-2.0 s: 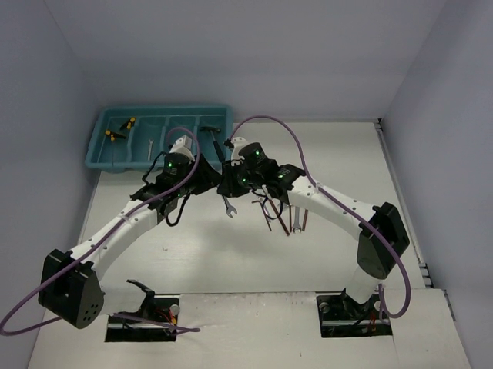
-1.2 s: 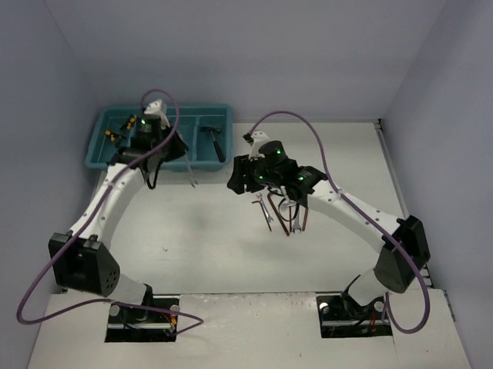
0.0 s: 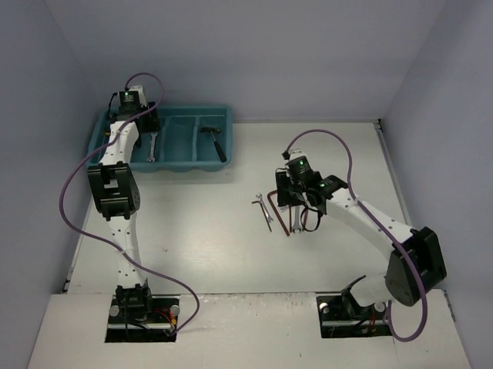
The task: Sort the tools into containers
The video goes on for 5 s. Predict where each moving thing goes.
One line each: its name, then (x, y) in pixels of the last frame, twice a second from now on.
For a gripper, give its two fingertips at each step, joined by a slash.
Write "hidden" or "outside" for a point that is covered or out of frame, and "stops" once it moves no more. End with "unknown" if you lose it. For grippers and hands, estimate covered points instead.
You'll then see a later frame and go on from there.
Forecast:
slim silver wrench: (294, 204) (294, 204) (294, 204) (294, 204) (286, 214) (281, 215) (265, 213) (256, 213) (251, 212) (246, 211) (234, 204)
medium silver wrench: (297, 216) (297, 216) (297, 216) (296, 216) (287, 222) (283, 222) (269, 219) (261, 221) stops
thin brown hex key: (290, 212) (290, 212) (290, 212) (288, 212) (282, 212) stops
robot's left gripper: (140, 132)/(157, 128) (150, 132)/(172, 127) (163, 172)/(185, 168) (160, 177)/(183, 174) (162, 185)/(184, 181) (168, 191)/(190, 186) (169, 195)/(191, 190) (169, 196)/(190, 191) (169, 196)/(190, 191) (169, 199)/(190, 194) (171, 206)/(192, 201)
robot's right gripper: (278, 200)/(291, 198) (289, 199)/(299, 201) (292, 198)/(301, 203) (295, 202)/(299, 204) (287, 211)/(291, 211) (280, 209)/(284, 209) (254, 211)/(258, 210) (244, 204)/(254, 199) (239, 205)/(247, 201) (238, 204)/(241, 202) (228, 197)/(231, 196)

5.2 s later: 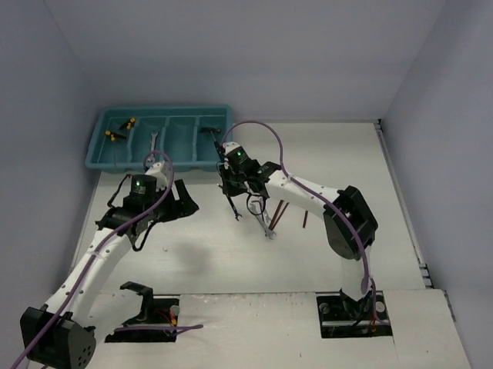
slim silver wrench: (230, 201) (223, 192) (217, 186) hidden hidden (139, 129) (151, 141) hidden hidden (149, 141) (149, 141)
medium silver wrench: (261, 221) (261, 221) (261, 221) (261, 221) (261, 221) (261, 221) (261, 221) (261, 221) (260, 221) (257, 221) (245, 205)
robot's left gripper: (178, 211)/(197, 206) (204, 204)/(220, 200) (219, 196)/(228, 194) (220, 195)/(222, 195) (160, 164)/(163, 163) (141, 141)/(144, 140) (134, 143)/(152, 141) (148, 149)/(171, 146) (156, 179)/(179, 176) (163, 192)/(184, 188) (190, 201)/(210, 198)
robot's right gripper: (224, 192)/(227, 191) (217, 177)/(220, 177) (212, 174)/(215, 174) (211, 172)/(225, 172) (261, 159)/(279, 160) (266, 185)/(283, 181) (256, 206)/(269, 199) (257, 219)/(264, 214) (253, 221)/(259, 216) (251, 219)/(254, 217) (231, 184)/(235, 183)

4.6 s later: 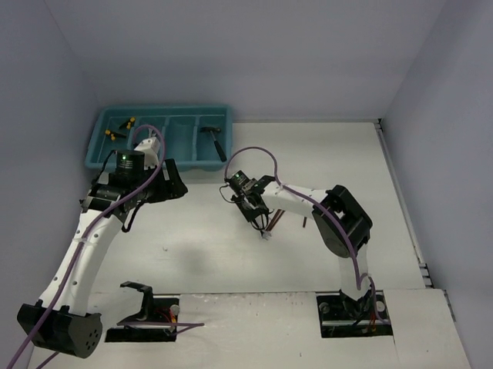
medium silver wrench: (257, 221) (242, 201) (231, 187) (227, 182) (204, 166) (156, 132) (148, 140) (149, 145) (149, 145) (149, 145) hidden
robot's left gripper: (165, 193)/(186, 189) (195, 202)/(215, 199) (215, 191)/(232, 189) (232, 195)/(235, 195) (212, 181)/(215, 180) (155, 134)/(158, 134) (150, 144)/(152, 144) (144, 145)/(156, 144) (117, 120)/(139, 114) (134, 160)/(155, 154) (158, 171)/(179, 167)
robot's right gripper: (249, 219)/(252, 217) (230, 180)/(234, 179) (228, 179)/(232, 179) (227, 174)/(232, 174) (245, 159)/(265, 166) (272, 174)/(292, 176) (271, 188)/(289, 186) (269, 202)/(281, 198) (262, 206)/(272, 203) (262, 208)/(270, 206) (263, 207)/(265, 207)

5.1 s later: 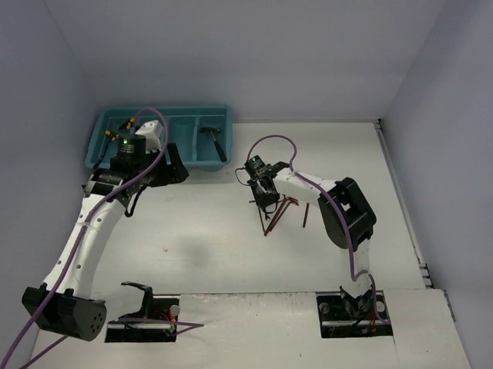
small silver wrench: (263, 205) (254, 175) (246, 174) (244, 172) (224, 160) (164, 141) (152, 140) stops
small brown hex key: (260, 215) (260, 215) (260, 215) (260, 215) (260, 215) (260, 215) (260, 215) (260, 215) (257, 215) (251, 216) (241, 211)
robot's left gripper: (167, 176)/(187, 173) (211, 192)/(230, 191) (235, 192)/(252, 191) (245, 187)/(248, 187) (228, 179)/(230, 179) (162, 142)/(165, 142) (144, 148)/(152, 147) (165, 159)/(183, 154) (238, 204)/(254, 202) (255, 215)/(262, 215) (242, 217)/(244, 217)
robot's right gripper: (262, 206)/(264, 206) (253, 176)/(256, 176) (244, 175)/(247, 175) (241, 173)/(243, 173) (251, 159)/(268, 164) (283, 166)/(303, 170) (285, 179)/(305, 180) (293, 188)/(313, 189) (296, 192)/(316, 195) (299, 195)/(319, 197) (299, 195)/(319, 198)

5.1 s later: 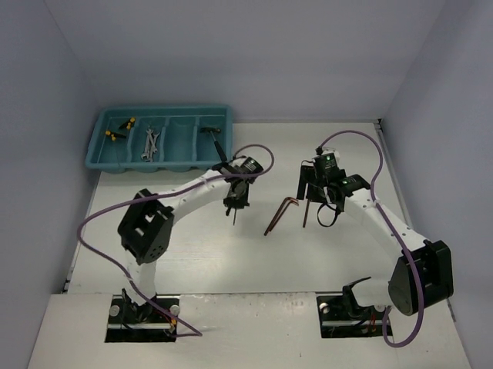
small brown hex key: (236, 204) (182, 128) (178, 146) (180, 148) (180, 148) hidden (180, 148) stops
medium brown hex key: (308, 206) (308, 206) (308, 206) (308, 206) (306, 203) (277, 179) (259, 177) (252, 174) (201, 140) (185, 137) (181, 145)
robot's left gripper: (234, 206)/(237, 207) (182, 129)/(185, 129) (178, 148)/(181, 148) (169, 125)/(180, 125) (196, 156)/(208, 155) (237, 170)/(255, 170) (247, 172)/(259, 172) (255, 171)/(258, 171) (207, 134)/(210, 134) (176, 132)/(179, 131) (175, 141)/(186, 139)
robot's right gripper: (300, 194)/(320, 197) (303, 194)/(323, 197) (306, 200)/(322, 203) (303, 213)/(315, 215) (308, 212)/(310, 213) (274, 189)/(276, 189) (257, 187)/(260, 187) (252, 186)/(256, 185) (259, 178)/(277, 177) (273, 193)/(292, 193) (280, 207)/(293, 209)

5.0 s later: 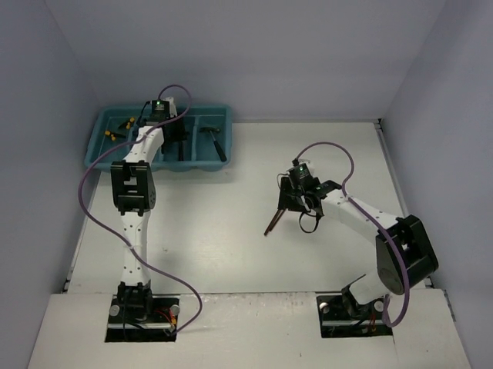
thin brown hex key: (282, 213) (283, 213) (287, 215) (280, 207) (268, 192) (264, 189) (240, 171) (174, 121) (180, 141) (182, 145) (182, 145)
robot's left gripper: (176, 141)/(185, 139) (169, 109)/(190, 107) (192, 152)/(213, 154) (222, 180)/(242, 185) (244, 176)/(261, 177) (261, 174)/(268, 174) (242, 156)/(245, 156) (176, 119)/(179, 118) (179, 137)/(185, 135) (168, 126)/(181, 122) (182, 139)/(199, 134)
robot's right gripper: (280, 206)/(294, 207) (281, 211)/(289, 214) (286, 212)/(288, 212) (277, 197)/(280, 197) (264, 187)/(267, 187) (260, 184)/(263, 183) (252, 181)/(270, 177) (272, 184)/(291, 183) (268, 197)/(284, 197) (270, 213)/(281, 214) (273, 216)/(276, 216)

